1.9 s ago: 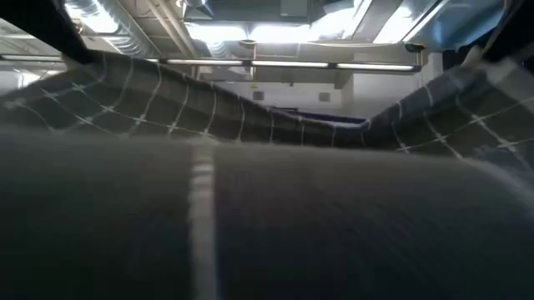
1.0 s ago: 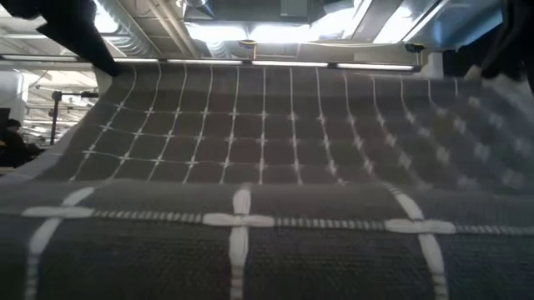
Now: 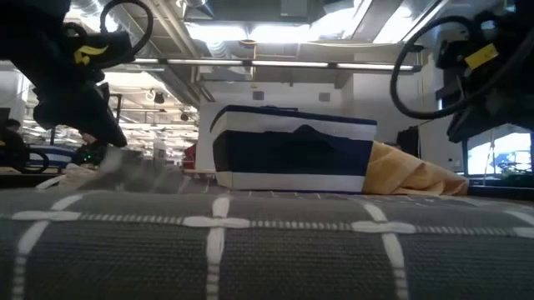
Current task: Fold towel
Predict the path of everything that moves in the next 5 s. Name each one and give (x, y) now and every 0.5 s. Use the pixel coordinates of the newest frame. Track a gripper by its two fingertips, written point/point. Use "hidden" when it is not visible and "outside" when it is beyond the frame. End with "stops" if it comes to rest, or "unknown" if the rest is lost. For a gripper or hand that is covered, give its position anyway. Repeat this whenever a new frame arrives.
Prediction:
robot's left gripper: (124, 141)/(124, 144) (66, 167)/(54, 167) outside (72, 149)/(67, 150) (32, 203)/(18, 200) (117, 137)/(113, 140) (110, 183)/(104, 182) (98, 196)/(91, 193) (98, 191)/(97, 191) stops
robot's right gripper: (453, 140)/(451, 134) (494, 153)/(475, 150) (531, 219)/(506, 210) (444, 155)/(436, 151) (508, 221)/(486, 216) (447, 155)/(433, 146) (444, 193)/(432, 185) (448, 197)/(436, 189) (453, 184)/(446, 180) (443, 189)/(439, 190) (441, 196)/(437, 197)

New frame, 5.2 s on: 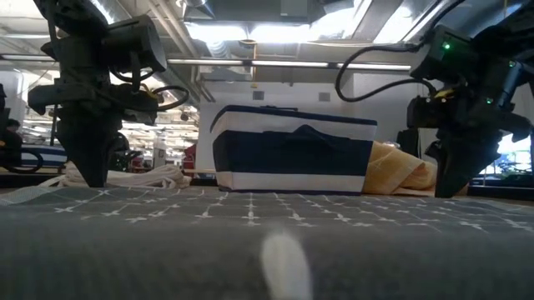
gray checked towel: (267, 235) (268, 233) (268, 232) (269, 230) (269, 227) (269, 223) (268, 225) (267, 231) (265, 238) stops
robot's left gripper: (98, 191)/(98, 191) (98, 191)/(98, 191) (98, 192)/(97, 191) (102, 167)/(102, 167) (126, 160)/(125, 160) (150, 159)/(150, 159) (146, 162)/(146, 163) (95, 194)/(79, 188) (18, 203)/outside (83, 170)/(61, 164) (70, 186)/(46, 184)
robot's right gripper: (443, 198)/(438, 199) (450, 201)/(444, 202) (441, 191)/(441, 191) (443, 153)/(443, 153) (456, 145)/(456, 145) (452, 162)/(452, 161) (454, 168)/(450, 161) (434, 168)/(415, 172) (433, 196)/(411, 196) (402, 140)/(389, 144) (398, 146)/(386, 145)

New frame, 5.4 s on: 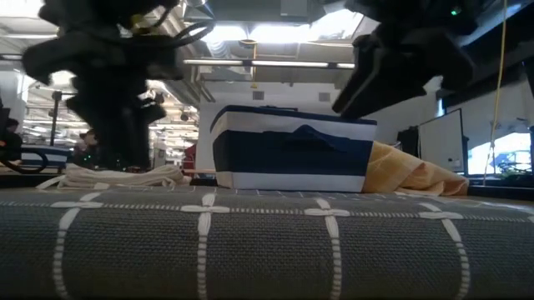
robot's left gripper: (144, 168)/(131, 165) (172, 151)/(165, 149) (119, 152)/(92, 144) (47, 188)/(8, 185) (55, 187)/(12, 182) (83, 185)/(48, 185) (60, 215)/(19, 225) (55, 216)/(19, 224) (59, 215)/(17, 225) (54, 215)/(11, 226) (51, 215)/(10, 226)
robot's right gripper: (343, 118)/(335, 110) (345, 121)/(339, 118) (481, 164)/(428, 157) (508, 196)/(450, 187) (523, 230)/(470, 217) (511, 228)/(464, 216) (513, 230)/(466, 217) (515, 225)/(466, 213) (514, 214)/(464, 202) (527, 233)/(475, 221) (530, 234)/(477, 222)

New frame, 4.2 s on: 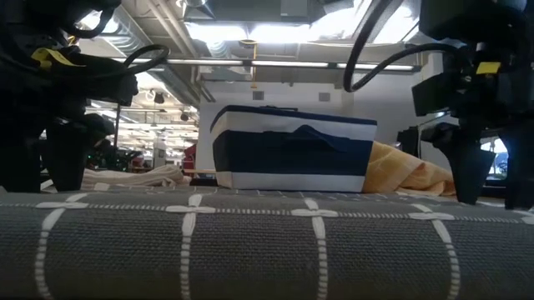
gray checked towel: (262, 238) (263, 234) (263, 229) (263, 225) (262, 222) (263, 225) (264, 229) stops
robot's left gripper: (58, 216)/(15, 225) (50, 215)/(9, 226) (48, 215)/(12, 225) (36, 219)/(34, 219) (36, 219)/(35, 219) (37, 219)/(37, 219) (38, 219)/(37, 219) (46, 218)/(45, 219) stops
robot's right gripper: (519, 227)/(469, 215) (530, 234)/(477, 221) (524, 233)/(483, 223) (495, 226)/(492, 225) (490, 225)/(485, 223) (512, 191)/(463, 183) (509, 231)/(461, 215) outside/(467, 195) outside/(475, 214) (532, 230)/(471, 214) (526, 228)/(477, 216)

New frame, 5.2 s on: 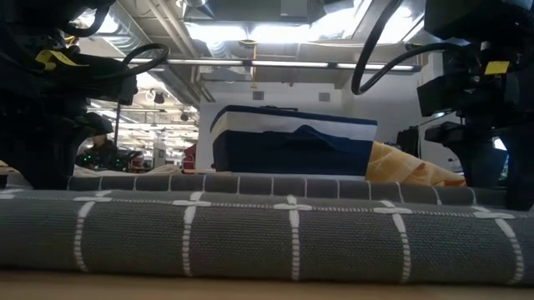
gray checked towel: (267, 227) (268, 214) (263, 166) (254, 122) (255, 113) (260, 127) (263, 156) (268, 194) (269, 210) stops
robot's left gripper: (46, 219)/(45, 219) (40, 217)/(40, 217) (74, 113)/(74, 113) (111, 39)/(111, 39) (96, 33)/(96, 33) (123, 61)/(123, 61) outside outside (35, 58)/outside (71, 152)/(57, 149) (84, 179)/(72, 182)
robot's right gripper: (519, 226)/(483, 218) (501, 217)/(498, 216) (456, 125)/(455, 125) (425, 70)/(425, 70) (450, 72)/(450, 72) (416, 73)/(416, 73) outside outside outside/(493, 122) (442, 176)/(426, 172) (383, 170)/(377, 170)

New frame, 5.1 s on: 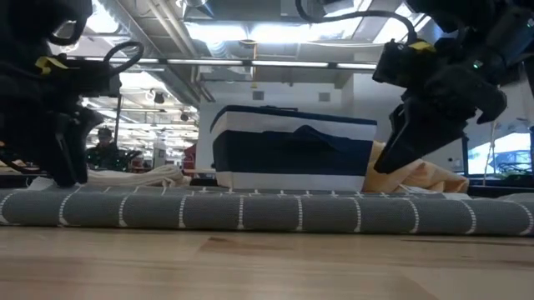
gray checked towel: (269, 210) (263, 211) (259, 212) (259, 212) (259, 212) (258, 212) (257, 211) stops
robot's left gripper: (82, 183)/(71, 185) (70, 165)/(57, 159) (48, 190)/(35, 187) (45, 181)/(30, 176) (41, 182)/(25, 175) (38, 189)/(22, 182) (40, 180)/(39, 180) (42, 161)/(42, 161) (40, 168)/(40, 168) stops
robot's right gripper: (382, 171)/(377, 171) (374, 166)/(370, 165) (373, 165)/(369, 164) (373, 165)/(369, 164) (373, 165)/(369, 164) (375, 167)/(370, 166) (423, 197)/(411, 190) (440, 192)/(426, 187) (449, 177)/(437, 183) (454, 197)/(443, 200) (467, 189)/(453, 198)

